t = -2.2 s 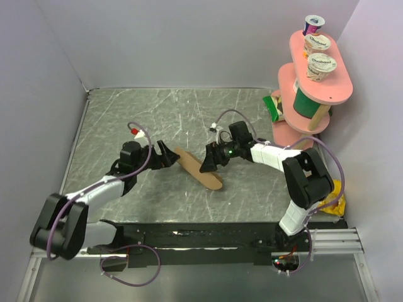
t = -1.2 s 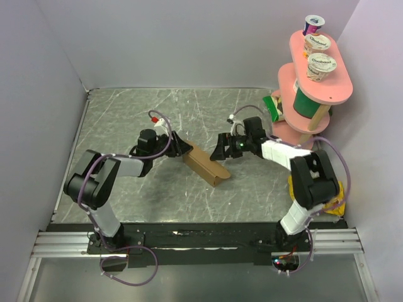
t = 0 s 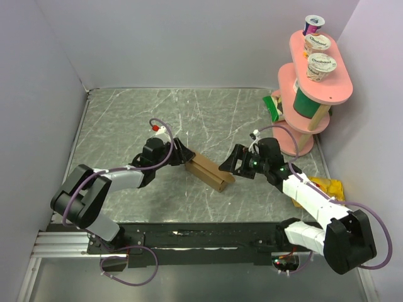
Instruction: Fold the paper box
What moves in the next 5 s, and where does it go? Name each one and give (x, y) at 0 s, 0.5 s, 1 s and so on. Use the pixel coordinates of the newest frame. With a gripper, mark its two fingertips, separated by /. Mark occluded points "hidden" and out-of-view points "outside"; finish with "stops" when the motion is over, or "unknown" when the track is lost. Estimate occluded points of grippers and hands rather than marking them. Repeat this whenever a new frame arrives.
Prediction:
brown cardboard box: (208, 171) (209, 172) (209, 172) (209, 172) (208, 173) (204, 170) (202, 167) (200, 167) (204, 165) (208, 162) (209, 161)
robot's left gripper: (187, 154)/(194, 153) (186, 155)/(196, 154) (187, 156)/(197, 155) (189, 157)/(198, 156) (186, 161)/(199, 160) (180, 162)/(194, 164) (170, 162)/(184, 165) (152, 155)/(164, 151) (145, 157)/(156, 150) stops
robot's right gripper: (219, 167)/(233, 172) (223, 169)/(236, 173) (221, 175)/(235, 181) (220, 175)/(231, 181) (221, 176)/(228, 180) (220, 177)/(226, 180) (223, 173)/(229, 176) (199, 171)/(213, 158) (187, 186)/(198, 168) (196, 177)/(207, 160) (203, 174)/(213, 158)

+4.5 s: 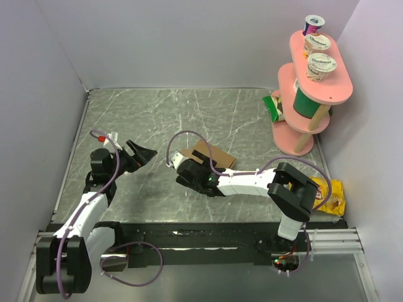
brown cardboard box: (208, 162) (209, 160) (209, 156) (207, 160) (205, 171) (206, 175) (207, 175) (206, 172) (206, 172) (203, 175) (196, 178)
robot's left gripper: (144, 158)/(155, 151) (143, 158)/(154, 151) (143, 158)/(154, 151) (145, 157)/(155, 151) (147, 160)/(156, 154) (160, 162)/(171, 156) (169, 154)/(181, 150) (176, 156)/(188, 153) (172, 154)/(185, 151) (166, 155)/(179, 151) (164, 158)/(176, 156)
robot's right gripper: (196, 177)/(207, 160) (203, 174)/(213, 158) (210, 165)/(216, 156) (202, 162)/(209, 154) (202, 179)/(209, 168) (198, 190)/(209, 172) (203, 172)/(218, 160) (215, 172)/(230, 167) (213, 165)/(225, 161) (211, 170)/(218, 167) (207, 171)/(210, 171)

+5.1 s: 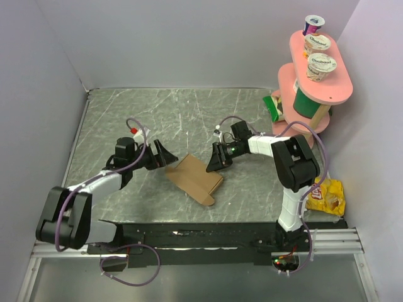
brown cardboard box: (195, 178) (196, 177) (198, 176) (199, 174) (188, 178) (180, 187) (178, 189) (178, 188) (179, 186) (188, 181) (196, 178)
robot's left gripper: (165, 161)/(177, 158) (170, 165)/(181, 160) (179, 167)/(186, 162) (184, 166)/(188, 160) (171, 169)/(177, 163) (161, 183)/(169, 175) (161, 186)/(169, 178) (161, 186)/(169, 178) (159, 187)/(171, 175) (143, 154)/(155, 143) (150, 146)/(163, 147)
robot's right gripper: (206, 171)/(209, 171) (208, 169)/(210, 171) (209, 168)/(211, 169) (207, 165)/(216, 167) (191, 168)/(203, 152) (173, 198)/(182, 176) (171, 209)/(178, 187) (178, 205)/(184, 185) (180, 198)/(184, 186) (187, 194)/(191, 182) (191, 184)/(195, 174)

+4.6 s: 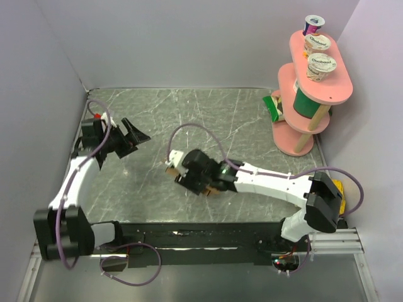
robot's left gripper: (137, 148)/(149, 138) (152, 149)/(165, 152) (165, 153)/(172, 157) (171, 158)/(174, 160) (176, 156)/(178, 157) (181, 152)/(183, 152) (182, 151)/(184, 151) (182, 151)/(184, 150) (183, 150)/(185, 149) (180, 154)/(181, 154) (177, 157)/(179, 158)
robot's right gripper: (189, 187)/(194, 176) (193, 183)/(196, 173) (195, 185)/(197, 177) (196, 182)/(198, 175) (197, 180)/(200, 173) (197, 179)/(201, 171) (198, 179)/(202, 171) (197, 178)/(202, 171) (197, 178)/(202, 171) (196, 179)/(200, 171) (196, 182)/(200, 173)

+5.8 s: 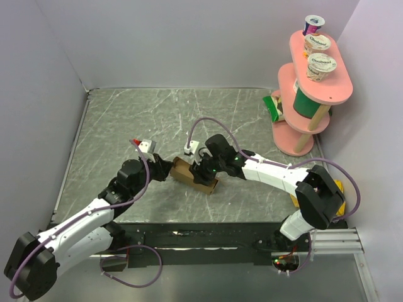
robot's right gripper: (195, 181)/(199, 172) (195, 180)/(199, 171) (195, 180)/(199, 171) (195, 180)/(199, 170) (194, 179)/(198, 170) (194, 180)/(198, 170) (194, 179)/(199, 170) (195, 182)/(204, 165) (203, 175)/(217, 159) (217, 179)/(227, 170) (220, 175)/(221, 174)

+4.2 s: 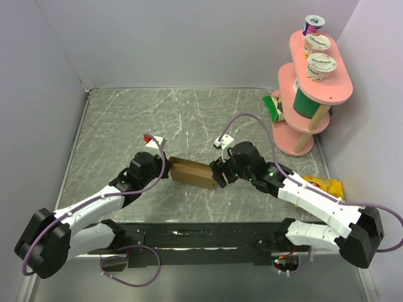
robot's left gripper: (170, 163)/(171, 163) (171, 162)/(171, 162) (173, 162)/(173, 162) (175, 162)/(175, 162) (175, 162)/(175, 162) (176, 163)/(176, 163) (175, 163)/(175, 163) (174, 164)/(174, 164) (177, 165)/(177, 165) stops
robot's right gripper: (213, 176)/(225, 166) (217, 178)/(225, 172) (220, 172)/(220, 172) (220, 171)/(220, 171) (220, 170)/(220, 170) (220, 168)/(220, 168) (218, 166)/(218, 166) (217, 168)/(217, 168) (210, 177)/(224, 174) (218, 175)/(234, 171) (204, 153)/(221, 148)

